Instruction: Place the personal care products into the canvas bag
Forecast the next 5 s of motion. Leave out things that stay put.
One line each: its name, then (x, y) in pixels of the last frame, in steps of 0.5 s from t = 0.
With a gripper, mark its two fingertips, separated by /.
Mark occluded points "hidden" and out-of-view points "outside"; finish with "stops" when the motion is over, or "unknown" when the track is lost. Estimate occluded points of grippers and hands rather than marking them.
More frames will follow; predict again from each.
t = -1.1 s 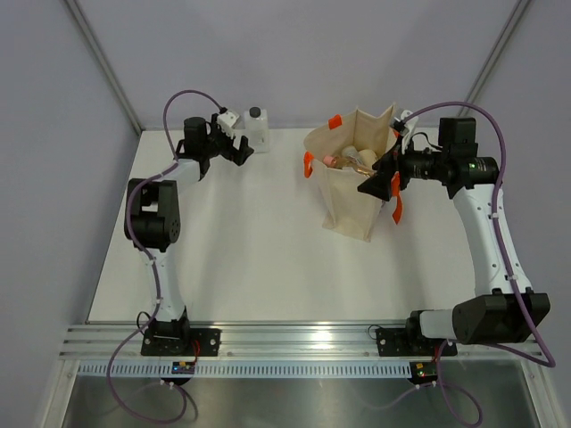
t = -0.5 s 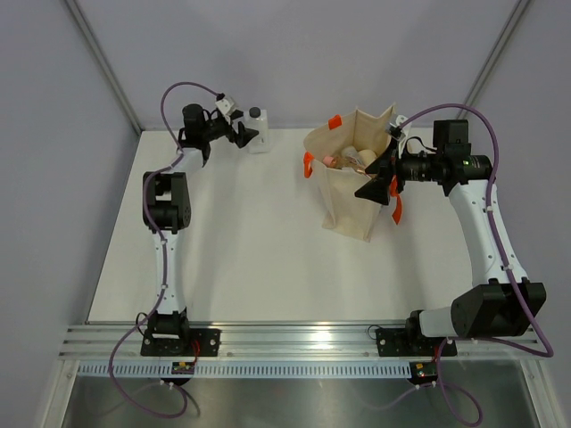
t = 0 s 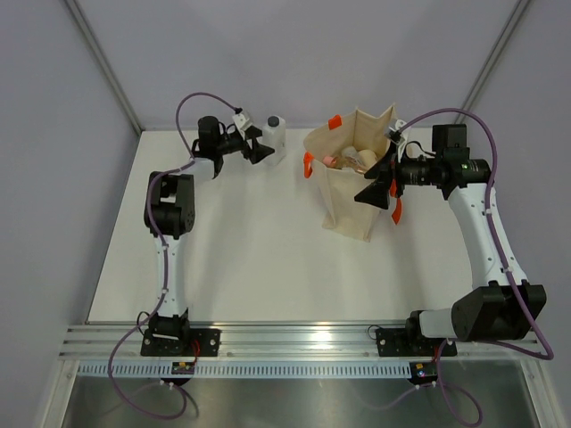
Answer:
white bottle with black cap: (274, 140) (277, 139) (281, 138) (269, 151) (271, 126) (331, 123) (358, 141) (365, 149) stops
robot's left gripper: (265, 133)/(274, 149) (270, 131)/(287, 147) (272, 131)/(296, 136) (268, 128)/(281, 130) (254, 108)/(269, 113) (326, 86)/(339, 93) (348, 123)/(358, 126) (363, 129)/(373, 134) (348, 123)/(371, 133) (344, 120)/(367, 133) (248, 117)/(280, 135)
robot's right gripper: (355, 197)/(364, 176) (355, 198)/(364, 177) (355, 197)/(364, 176) (358, 205)/(368, 180) (365, 202)/(381, 178) (389, 182)/(416, 168) (388, 193)/(415, 179) (388, 195)/(415, 182) (389, 195)/(416, 182) (388, 196)/(415, 183) (407, 188)/(440, 183)

